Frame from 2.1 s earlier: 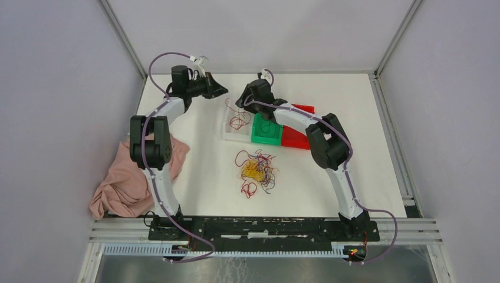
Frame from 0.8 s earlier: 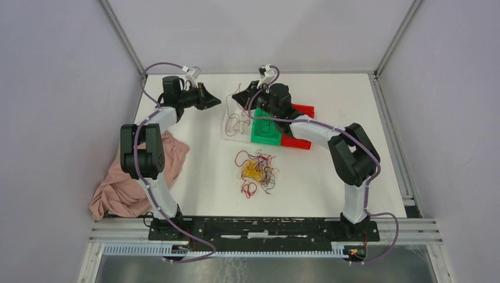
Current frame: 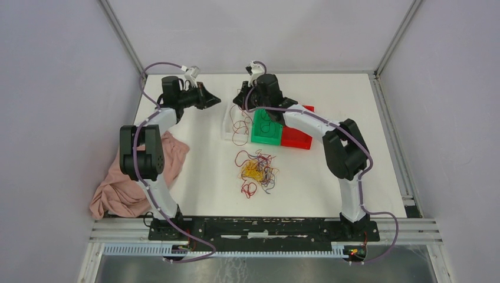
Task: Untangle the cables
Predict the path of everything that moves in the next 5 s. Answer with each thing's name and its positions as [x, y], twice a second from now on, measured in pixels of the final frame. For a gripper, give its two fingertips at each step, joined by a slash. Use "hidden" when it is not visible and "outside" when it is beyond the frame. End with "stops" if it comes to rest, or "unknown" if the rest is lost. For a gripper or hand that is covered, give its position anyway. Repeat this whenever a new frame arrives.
robot's left gripper: [220, 100]/[220, 100] [217, 96]/[217, 96] [218, 98]/[218, 98] [222, 105]/[223, 105] [236, 114]/[237, 114] [239, 120]/[241, 127] [241, 124]/[241, 130] [244, 121]/[244, 121] [241, 115]/[241, 115] [239, 103]/[243, 112] [232, 102]/[238, 115]
robot's right gripper: [235, 101]/[235, 101] [234, 114]/[234, 114] [232, 115]/[241, 112] [231, 108]/[240, 105] [248, 107]/[258, 103] [263, 116]/[274, 114] [268, 113]/[278, 111] stops

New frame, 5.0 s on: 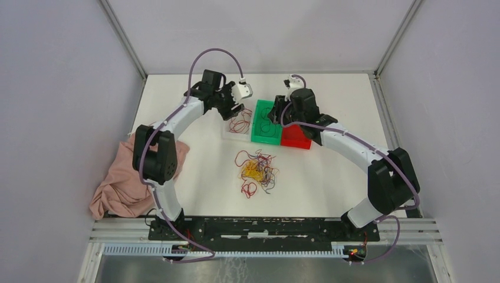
robot's left gripper: [232, 101]/[237, 115] [215, 97]/[229, 111] [198, 114]/[214, 125] [211, 131]/[224, 144] [214, 139]/[225, 153] [215, 137]/[225, 152] [220, 137]/[228, 154] [240, 143]/[244, 158] [249, 148]/[250, 152] [247, 145]/[249, 149] [248, 142]/[248, 142]
robot's right gripper: [269, 115]/[276, 114] [256, 149]/[264, 146] [265, 173]/[272, 169] [279, 181]/[288, 176] [266, 159]/[275, 153] [263, 152]/[263, 151] [261, 141]/[261, 141] [254, 149]/[254, 149] stops

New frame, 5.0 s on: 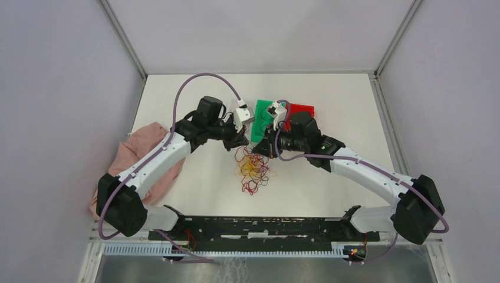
red cable: [251, 160] [250, 159] [246, 158] [246, 156] [244, 151] [245, 127] [239, 91] [231, 68] [242, 88] [239, 114] [240, 115]
robot's left gripper: [248, 142]/[248, 142] [249, 137]/[249, 137] [240, 134]/[240, 134] [241, 132]/[241, 132] [244, 128]/[244, 128] [242, 98]/[242, 98] [231, 55]/[231, 55] [208, 20]/[208, 20] [234, 69]/[234, 69] [236, 83]/[236, 83] [232, 83]/[232, 83]
robot's right gripper: [252, 151]/[252, 151] [250, 154]/[256, 150] [264, 137]/[271, 132] [243, 145]/[251, 138] [233, 146]/[243, 140] [244, 160]/[254, 155] [251, 164]/[261, 160] [257, 168]/[267, 163] [267, 151]/[280, 145] [277, 150]/[290, 145] [281, 148]/[293, 144]

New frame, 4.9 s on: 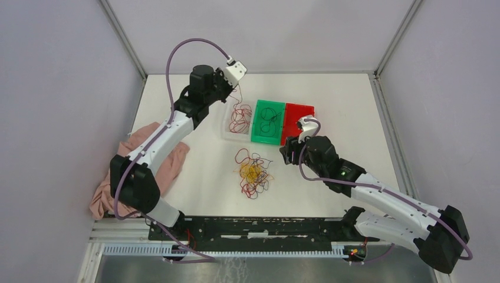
robot's left gripper: [232, 83]/[232, 83] [236, 90]/[236, 90] [241, 99]/[241, 99] [238, 103]/[244, 110] [231, 91]/[243, 108] [239, 108]/[244, 116] [242, 113]/[243, 114] [235, 106]/[245, 120] [218, 93]/[232, 109] [233, 152]/[234, 171] [242, 185]/[238, 201]
robot's right gripper: [281, 148]/[293, 144] [284, 147]/[296, 143] [284, 147]/[296, 144] [283, 144]/[295, 141] [277, 149]/[289, 145] [269, 154]/[279, 150] [272, 155]/[280, 152] [267, 163]/[277, 157] [250, 183]/[258, 173] [261, 169]/[269, 166] [268, 170]/[276, 168]

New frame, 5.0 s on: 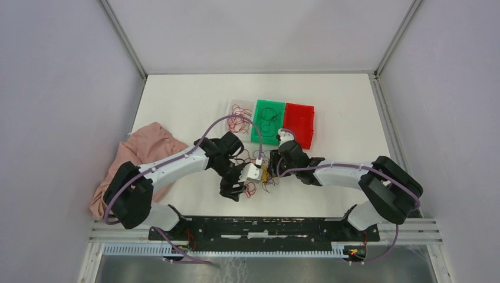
red cable: [249, 177] [249, 177] [250, 171] [248, 149] [253, 130] [253, 91] [242, 56] [234, 51] [247, 78] [248, 70] [238, 64]
robot's left gripper: [243, 186]/[238, 200] [248, 189]/[246, 196] [245, 181]/[245, 181] [249, 152]/[249, 152] [254, 123]/[254, 123] [254, 90]/[254, 90] [238, 31]/[238, 31] [229, 11]/[229, 11] [251, 54]/[251, 54] [249, 40]/[249, 40] [243, 28]/[243, 28]
robot's right gripper: [268, 170]/[276, 168] [269, 168]/[275, 167] [271, 166]/[277, 165] [270, 153]/[282, 147] [250, 150]/[260, 137] [237, 137]/[249, 125] [234, 149]/[245, 139] [236, 155]/[247, 145] [248, 150]/[262, 141] [261, 145]/[276, 138] [267, 146]/[282, 140]

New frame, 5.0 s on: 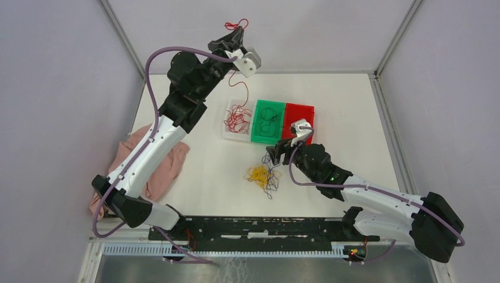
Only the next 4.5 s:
red cable: [237, 63] [237, 75] [236, 86] [236, 102] [235, 117] [237, 107] [239, 103] [238, 98] [235, 99] [236, 108]
robot's left gripper: [242, 28]/[242, 28] [241, 28]/[241, 28] [239, 52]/[239, 52] [239, 78]/[239, 78] [242, 85]/[242, 85] [251, 72]/[251, 72] [252, 75]/[252, 75] [249, 77]/[249, 77] [245, 76]/[245, 76] [239, 98]/[239, 98]
robot's right gripper: [267, 147]/[282, 140] [270, 148]/[285, 142] [273, 148]/[288, 142] [276, 148]/[291, 142] [278, 148]/[293, 142] [273, 149]/[288, 144] [233, 127]/[243, 122] [228, 118]/[231, 117] [237, 117]/[237, 116] [238, 117]/[240, 116]

